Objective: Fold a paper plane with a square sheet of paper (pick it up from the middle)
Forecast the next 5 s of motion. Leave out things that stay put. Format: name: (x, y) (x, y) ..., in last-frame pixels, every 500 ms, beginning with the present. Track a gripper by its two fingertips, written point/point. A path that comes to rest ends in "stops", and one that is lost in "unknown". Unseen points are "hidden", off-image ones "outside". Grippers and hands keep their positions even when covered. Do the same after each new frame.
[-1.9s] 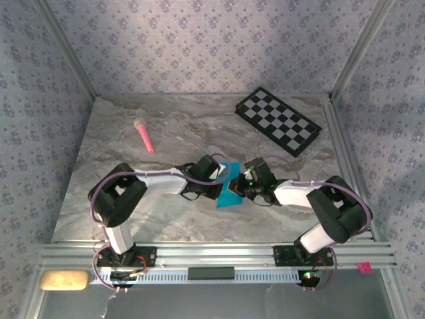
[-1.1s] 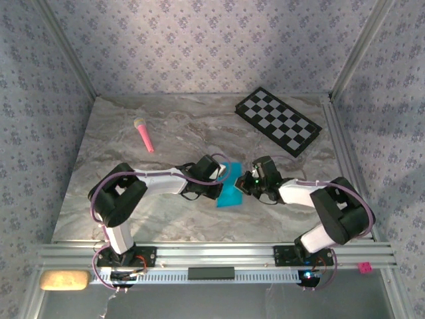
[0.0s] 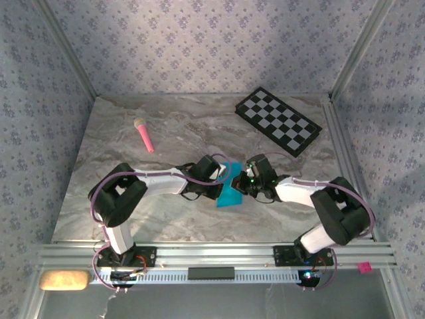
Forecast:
robot's left gripper: (218, 192)/(219, 192) (218, 192)/(219, 192) (214, 188)/(217, 189) (229, 194)/(230, 194) (229, 200)/(229, 200) (226, 205)/(226, 205) (225, 206)/(225, 206) (223, 209)/(223, 209) (221, 208)/(222, 208) (228, 197)/(229, 197) (223, 204)/(224, 204)

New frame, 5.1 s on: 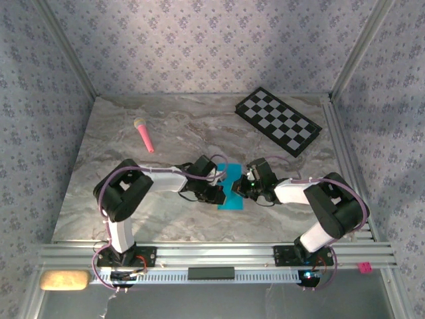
robot's left gripper: (223, 204)/(224, 204) (218, 207)/(219, 207) (213, 212)/(215, 212) (220, 198)/(221, 198) (221, 200)/(221, 200) (221, 200)/(221, 200) (221, 200)/(221, 200) (221, 199)/(221, 200) (220, 200)/(221, 200) (218, 199)/(219, 199) (228, 191)/(228, 192)
robot's right gripper: (233, 189)/(233, 190) (232, 190)/(232, 190) (232, 190)/(232, 190) (232, 190)/(232, 190) (234, 190)/(234, 190) (229, 193)/(229, 193) (232, 186)/(232, 186) (235, 184)/(235, 184) (235, 179)/(235, 179) (234, 185)/(234, 185) (234, 185)/(234, 185)

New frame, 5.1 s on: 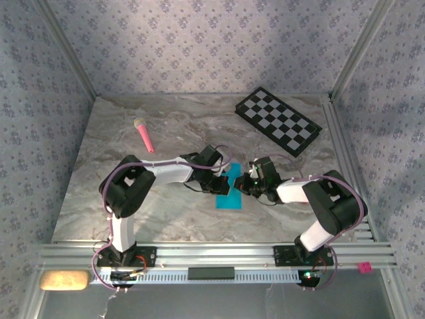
robot's left gripper: (228, 194)/(228, 194) (230, 197)/(230, 197) (228, 199)/(228, 200) (220, 207)/(220, 207) (214, 208)/(214, 208) (223, 201)/(223, 201) (223, 201)/(223, 201) (223, 201)/(223, 201) (223, 201)/(223, 201) (223, 200)/(223, 200) (221, 189)/(223, 189)
robot's right gripper: (234, 185)/(235, 185) (235, 185)/(235, 185) (235, 185)/(235, 186) (235, 185)/(235, 185) (236, 185)/(236, 185) (236, 185)/(236, 185) (232, 191)/(232, 191) (228, 194)/(228, 194) (228, 195)/(228, 195) (243, 180)/(243, 180) (240, 186)/(241, 186)

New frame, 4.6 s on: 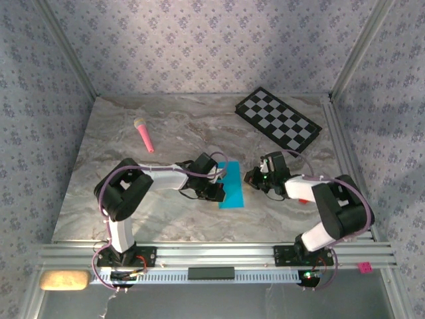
blue sheet of paper: (230, 185) (229, 185) (229, 185) (228, 184) (228, 184) (227, 183) (228, 183) (228, 184) (227, 184) (236, 172) (237, 174)
robot's left gripper: (223, 200)/(223, 200) (222, 186)/(224, 186) (220, 191)/(220, 191) (220, 192)/(220, 192) (220, 192)/(220, 192) (220, 192)/(220, 192) (220, 192)/(220, 192) (220, 192)/(220, 192) (216, 185)/(219, 185) (190, 172)/(197, 172) (170, 167)/(180, 166)
robot's right gripper: (244, 179)/(244, 179) (240, 189)/(242, 190) (237, 201)/(241, 203) (235, 201)/(241, 204) (228, 192)/(236, 197) (228, 183)/(236, 188) (230, 181)/(236, 185) (232, 182)/(236, 185) (235, 182)/(235, 182) (240, 169)/(241, 169) (253, 164)/(253, 164)

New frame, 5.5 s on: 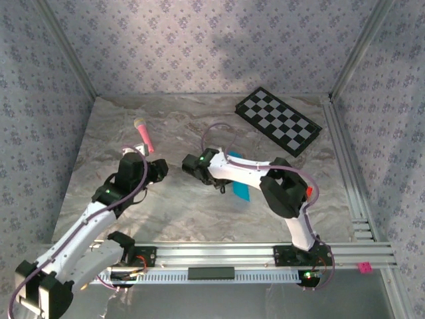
blue sheet of paper: (238, 176) (232, 179) (225, 183) (220, 185) stops
robot's left gripper: (153, 166)/(164, 163) (146, 170)/(157, 165) (165, 175)/(176, 171) (194, 179)/(202, 175) (199, 183)/(207, 179) (205, 186)/(211, 183) (207, 186)/(212, 183) stops
robot's right gripper: (234, 174)/(234, 174) (213, 182)/(215, 181) (217, 177)/(223, 177) (228, 181)/(228, 182) (230, 185)/(230, 185) stops

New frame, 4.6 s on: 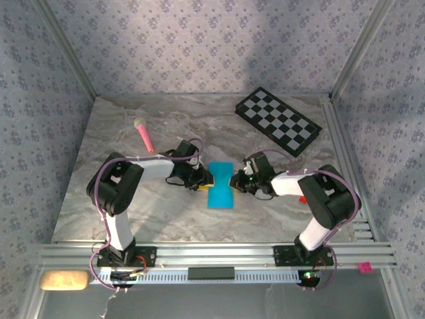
robot's left gripper: (209, 187)/(214, 185) (208, 186)/(210, 185) (208, 182)/(209, 182) (205, 183)/(206, 183) (204, 185)/(204, 184) (204, 184)/(205, 184) (204, 184)/(205, 184) (204, 183)/(204, 183) (194, 181)/(202, 176) (194, 172)/(203, 168) (202, 165)/(208, 162)
robot's right gripper: (230, 184)/(230, 185) (230, 184)/(231, 185) (229, 184)/(232, 185) (230, 178)/(243, 178) (211, 203)/(220, 193) (202, 211)/(209, 198) (207, 203)/(210, 199) (209, 200)/(210, 200) (211, 198)/(211, 198) stops

